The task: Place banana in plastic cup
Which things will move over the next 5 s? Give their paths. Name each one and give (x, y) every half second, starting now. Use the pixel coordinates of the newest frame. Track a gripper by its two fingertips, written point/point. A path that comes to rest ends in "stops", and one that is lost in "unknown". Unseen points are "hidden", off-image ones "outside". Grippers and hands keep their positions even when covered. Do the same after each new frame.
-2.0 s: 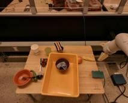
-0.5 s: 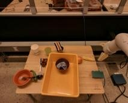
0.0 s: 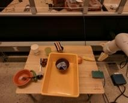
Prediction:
yellow banana: (88, 59) (88, 59) (88, 59) (88, 59) (88, 59) (88, 59) (89, 59) (89, 59) (91, 56) (92, 49) (89, 40)
robot's right gripper: (99, 59)/(100, 46) (98, 58)/(99, 45) (92, 57)/(92, 46) (89, 59)/(89, 49) (86, 62)/(86, 52) (86, 62)/(86, 53) (85, 63)/(85, 55) (85, 60)/(85, 58) (87, 57)/(87, 56) (89, 48)/(89, 48) (85, 39)/(85, 38)

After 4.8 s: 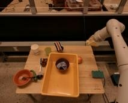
yellow banana: (92, 44) (84, 36) (84, 36) (82, 35) (72, 35) (57, 36) (45, 39) (37, 41) (41, 41) (45, 41) (45, 41)
robot's right gripper: (88, 43)/(88, 42) (80, 35)/(80, 34) (80, 35)/(80, 34) (79, 35)/(79, 34) (68, 33)/(68, 33) (53, 34)/(53, 33) (37, 36)/(38, 35) (33, 38)/(33, 37) (33, 38)/(34, 38) (42, 37)/(43, 37) (40, 37)/(40, 37)

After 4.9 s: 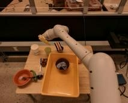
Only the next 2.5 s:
yellow banana: (45, 41) (45, 42) (45, 43) (45, 44) stops
robot's right gripper: (41, 37)/(41, 37) (40, 39)/(40, 38) (41, 41)/(41, 40) (41, 41)/(41, 40) (41, 41)/(41, 41) (40, 43)/(42, 39)

